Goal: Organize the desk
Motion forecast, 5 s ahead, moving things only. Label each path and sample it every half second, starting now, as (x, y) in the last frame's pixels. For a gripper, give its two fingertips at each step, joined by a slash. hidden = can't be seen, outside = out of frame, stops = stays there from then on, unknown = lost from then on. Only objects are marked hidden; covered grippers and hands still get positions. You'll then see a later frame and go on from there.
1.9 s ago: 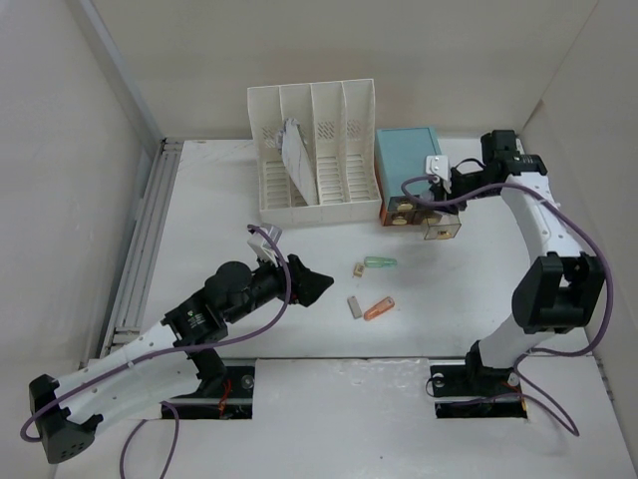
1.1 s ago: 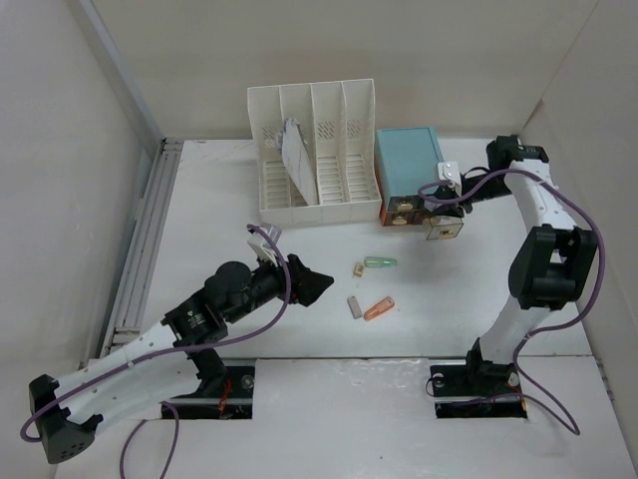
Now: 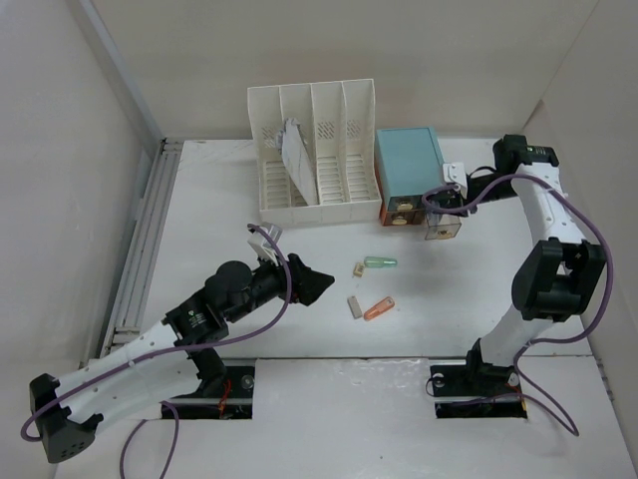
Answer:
clear upper-right drawer with gold knob: (442, 224) (439, 223) (436, 210) (434, 202) stops
robot's left gripper: (310, 268)/(332, 276) (313, 267)/(335, 276) (318, 266)/(339, 275) (319, 266)/(340, 275) (358, 274)/(360, 275) (396, 246)/(414, 243) (395, 236)/(411, 231) (395, 233)/(410, 225) (394, 236)/(407, 225) (397, 232)/(407, 219) (393, 226)/(401, 214)
robot's right gripper: (433, 212)/(432, 201) (440, 233)/(440, 233) (440, 230)/(440, 230) (428, 200)/(428, 200) (425, 207)/(446, 180) (430, 197)/(446, 184) (445, 179)/(447, 178) stops

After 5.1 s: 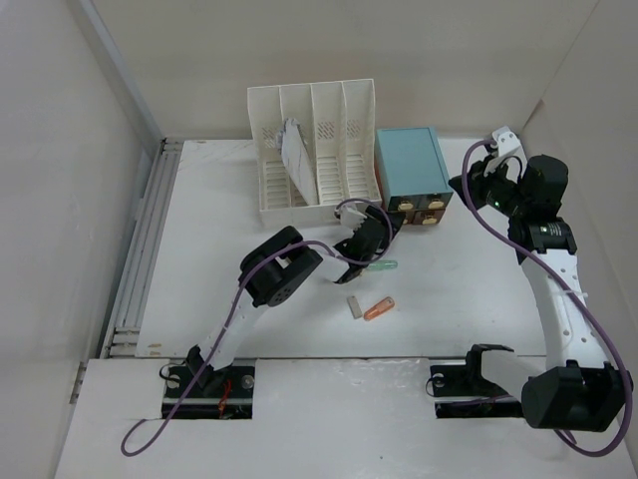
green highlighter: (381, 265) (381, 265) (379, 270) (373, 283) stops
robot's left gripper: (395, 224)/(402, 214) (397, 223)/(401, 217) (400, 237)/(404, 231) (401, 242)/(416, 227) (412, 233)/(415, 232) (332, 254)/(357, 251) (292, 290)/(315, 284) (288, 293)/(312, 287) (286, 293)/(309, 286) stops
robot's right gripper: (449, 179)/(451, 178) (449, 179)/(451, 178) (449, 181)/(450, 180) (449, 181)/(450, 180) (450, 183)/(452, 182) (395, 240)/(399, 222) (364, 270)/(369, 246) (352, 266)/(364, 241) (353, 274)/(363, 253) (355, 275)/(360, 265) (361, 259)/(365, 250)

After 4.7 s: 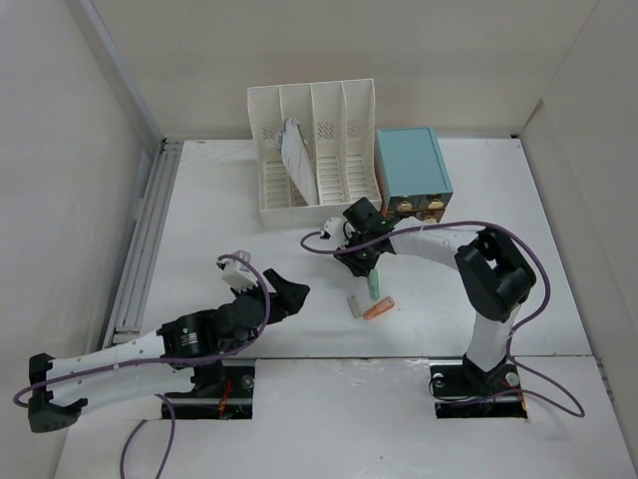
robot's right gripper: (355, 274)/(359, 266) (384, 223)/(390, 215) (401, 221)/(409, 214) (402, 222)/(411, 217) (401, 220)/(411, 216) (399, 221)/(412, 215) (374, 240)/(375, 234) (361, 285)/(363, 280) (348, 300)/(351, 297) (348, 317)/(362, 301) (347, 313)/(359, 300)

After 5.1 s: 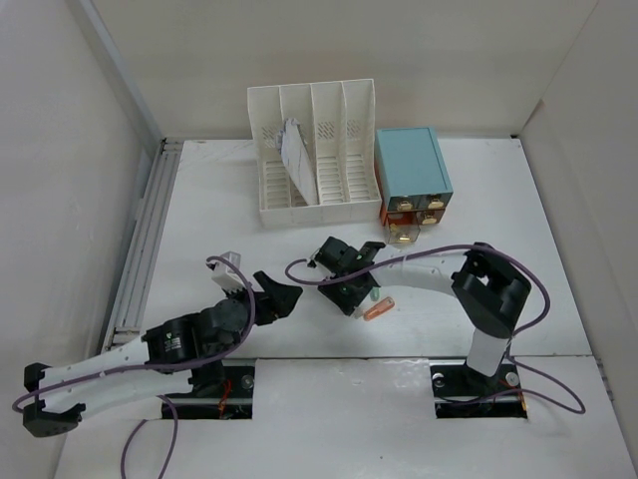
grey eraser: (355, 308) (352, 280) hidden hidden (405, 223) (406, 226) hidden hidden hidden hidden hidden
robot's left gripper: (277, 293)/(300, 288) (274, 294)/(296, 288) (282, 292)/(305, 288) (285, 291)/(308, 288) (285, 291)/(308, 288) (285, 291)/(308, 288) (285, 291)/(309, 288) (286, 292)/(310, 289) (286, 291)/(310, 288) (285, 291)/(309, 288) (299, 289)/(323, 289)
robot's right gripper: (345, 312)/(355, 301) (347, 299)/(350, 294) (386, 219)/(390, 216) (390, 220)/(393, 216) (396, 217)/(399, 212) (399, 217)/(402, 214) (395, 243)/(395, 243) (405, 229)/(405, 229) (405, 221)/(405, 221) (398, 225)/(413, 205) (428, 223)/(444, 219)

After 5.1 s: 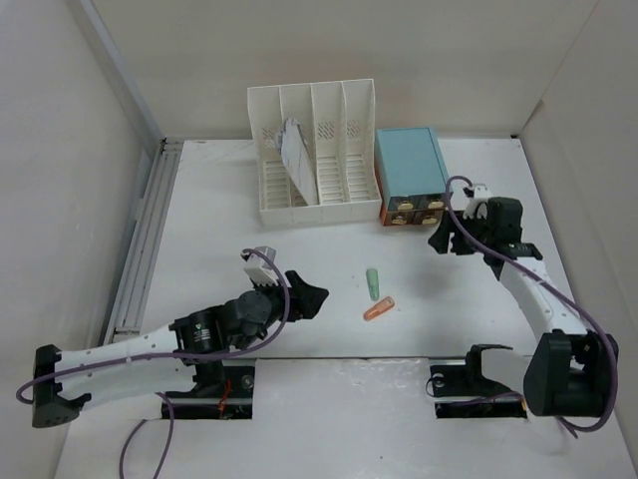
clear lower-right drawer with gold knob: (428, 217) (428, 217) (428, 217) (428, 217) (428, 219) (429, 224) (433, 232) stops
robot's left gripper: (302, 290)/(326, 290) (308, 288)/(332, 288) (310, 290)/(335, 290) (311, 290)/(336, 291) (312, 288)/(337, 289) (311, 287)/(336, 287) (312, 287)/(336, 287) (318, 286)/(343, 287) (338, 287)/(361, 289) (365, 273)/(388, 273) (356, 275)/(379, 274)
robot's right gripper: (429, 239)/(450, 238) (426, 241)/(438, 247) (422, 227)/(431, 234) (422, 215)/(430, 222) (425, 216)/(430, 222) (427, 231)/(433, 236) (424, 245)/(437, 252) (426, 250)/(426, 250) (394, 227)/(406, 207) (430, 193)/(439, 185) (448, 186)/(448, 186)

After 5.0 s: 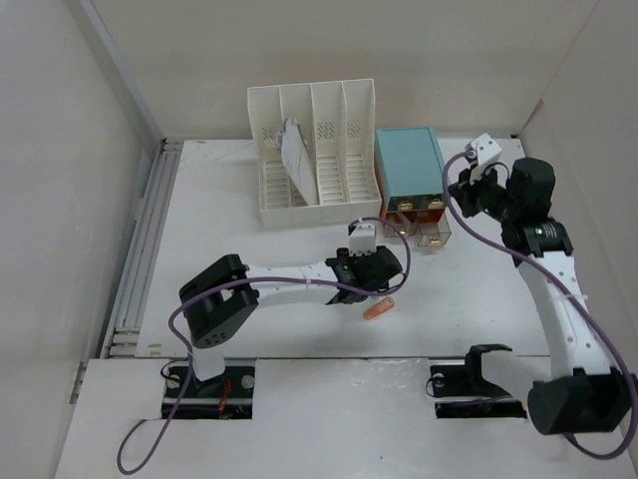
robot's left gripper: (357, 275)/(379, 274) (340, 264)/(343, 264) (305, 274)/(308, 274) (299, 278)/(301, 278) (298, 279)/(300, 279) (295, 277)/(297, 277) (293, 277)/(296, 277) (297, 279)/(300, 279) stops
robot's right gripper: (448, 187)/(448, 187) (411, 257)/(417, 226) (375, 269)/(380, 264) (366, 269)/(379, 263) (370, 283)/(384, 278) (367, 281)/(375, 277) (368, 263)/(375, 258) (399, 210)/(408, 205) (425, 201)/(435, 197) (431, 201)/(440, 197) (433, 201)/(442, 197)

